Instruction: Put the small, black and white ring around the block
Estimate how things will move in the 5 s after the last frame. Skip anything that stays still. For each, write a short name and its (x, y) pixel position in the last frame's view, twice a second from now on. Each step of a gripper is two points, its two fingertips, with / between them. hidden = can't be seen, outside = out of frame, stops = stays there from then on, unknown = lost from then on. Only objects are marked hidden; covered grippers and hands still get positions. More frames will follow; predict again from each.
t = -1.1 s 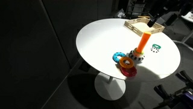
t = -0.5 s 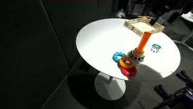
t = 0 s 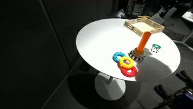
gripper: (179, 16)/(162, 17) (185, 20)/(168, 20) (184, 22)/(167, 22) (188, 27)/(170, 27) (181, 36)/(165, 35) (173, 42)/(159, 40) (170, 47)/(156, 46) (167, 51)/(154, 49) (163, 51)/(151, 49) (162, 52)/(150, 49) (161, 52)/(149, 50)

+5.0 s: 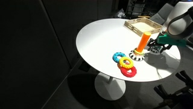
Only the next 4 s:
small black and white ring: (155, 50) (155, 49) (155, 41) (155, 30) (154, 27) (152, 29) (150, 32) (149, 33) (147, 35)
gripper: (161, 52)/(149, 50) (159, 50)/(151, 49) (159, 43)/(150, 41) (159, 31)/(150, 29) (160, 28)/(150, 26) (156, 30)/(146, 28) (155, 34)/(144, 33) (154, 34)/(144, 33) (152, 37)/(142, 36)

